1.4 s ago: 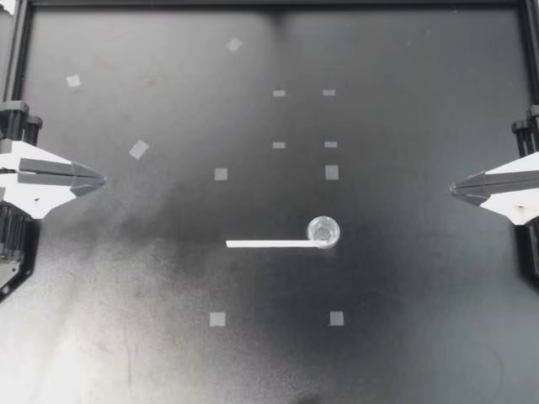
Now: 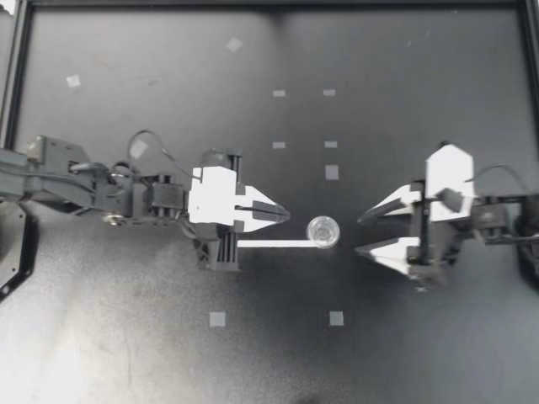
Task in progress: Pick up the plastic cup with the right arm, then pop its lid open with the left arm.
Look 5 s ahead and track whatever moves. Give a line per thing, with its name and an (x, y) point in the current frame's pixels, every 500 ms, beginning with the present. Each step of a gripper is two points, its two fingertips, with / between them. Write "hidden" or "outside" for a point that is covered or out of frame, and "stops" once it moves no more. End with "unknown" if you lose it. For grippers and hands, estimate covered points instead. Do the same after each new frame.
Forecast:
clear plastic cup: (323, 232) (323, 232) (323, 232) (322, 232) (321, 233) (320, 234) (319, 235) (324, 237) (334, 231) (312, 227) (309, 226)
clear plastic lid: (323, 231) (323, 231) (323, 231) (322, 231) (321, 232) (320, 233) (312, 234) (317, 236) (329, 231) (309, 227) (307, 226)
robot's left gripper: (279, 212)/(279, 212) (295, 217)/(295, 217) (304, 221)/(304, 221) (305, 224)/(305, 225) (305, 226)/(305, 226) (304, 226)/(304, 226) (304, 227)/(304, 227) (302, 226)/(302, 226) (263, 198)/(269, 227) (279, 212)/(270, 212) (274, 217)/(267, 217)
robot's right gripper: (362, 255)/(367, 212) (338, 259)/(347, 219) (330, 255)/(339, 214) (324, 255)/(333, 214) (322, 260)/(328, 219) (323, 261)/(329, 223) (325, 259)/(331, 223) (326, 249)/(329, 231) (340, 244)/(338, 221) (318, 239)/(317, 214) (315, 237)/(314, 212)

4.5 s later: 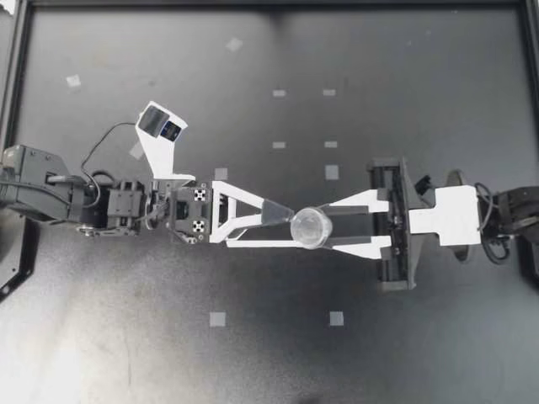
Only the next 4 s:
clear plastic cup: (312, 227) (309, 226) (313, 227) (317, 228) (327, 228) stops
robot's left gripper: (279, 212)/(270, 212) (274, 217)/(267, 217) (280, 219)/(272, 225) (276, 206)/(274, 258) (273, 203)/(270, 263) stops
robot's right gripper: (318, 239)/(317, 214) (315, 237)/(314, 212) (315, 234)/(315, 213) (319, 240)/(317, 220) (331, 242)/(327, 222) stops

